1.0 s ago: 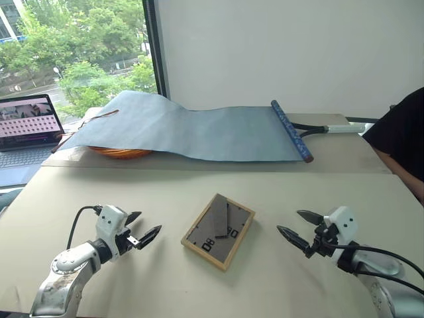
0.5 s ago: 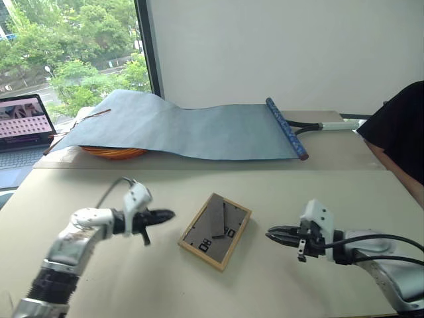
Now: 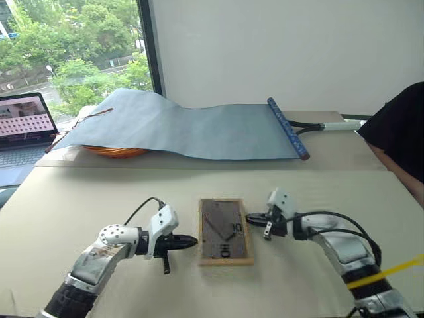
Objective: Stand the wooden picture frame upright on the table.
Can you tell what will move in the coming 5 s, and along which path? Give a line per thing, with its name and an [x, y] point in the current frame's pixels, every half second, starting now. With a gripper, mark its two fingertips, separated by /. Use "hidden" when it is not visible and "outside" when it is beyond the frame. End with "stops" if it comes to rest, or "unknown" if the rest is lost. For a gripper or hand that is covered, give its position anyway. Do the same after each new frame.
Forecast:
wooden picture frame: [225, 232] [224, 232] [223, 233] [221, 233] [222, 229] [223, 224] [221, 221] [219, 214] [218, 207] [207, 199] [214, 201]
left gripper: [198, 242]/[197, 240] [188, 235]/[186, 234] [178, 229]/[176, 228] [179, 227]/[177, 227] [193, 225]/[190, 226] [207, 223]/[204, 225] [216, 221]/[213, 224] [213, 214]/[210, 217] [211, 207]/[208, 210] [198, 198]/[195, 202] [205, 199]/[202, 203]
right gripper: [246, 219]/[246, 216] [250, 226]/[251, 223] [254, 233]/[255, 230] [257, 239]/[258, 237] [254, 233]/[256, 231] [251, 227]/[253, 225] [257, 211]/[259, 209] [256, 210]/[258, 200] [255, 209]/[257, 191] [265, 189]/[279, 160] [231, 201]/[233, 175]

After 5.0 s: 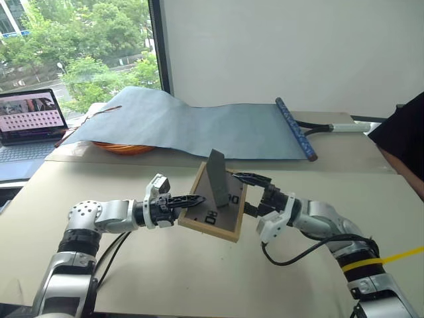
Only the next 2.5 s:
wooden picture frame: [214, 201] [215, 192] [236, 150] [234, 174] [230, 178] [233, 180]
left gripper: [205, 199]/[202, 203] [187, 192]/[185, 204] [162, 207]/[152, 201] [164, 216]/[150, 205] [168, 210]/[154, 197] [166, 219]/[148, 205]
right gripper: [231, 201]/[233, 175] [233, 192]/[235, 179] [237, 177]/[242, 171] [233, 194]/[237, 192] [225, 215]/[232, 206] [266, 233]/[281, 213]

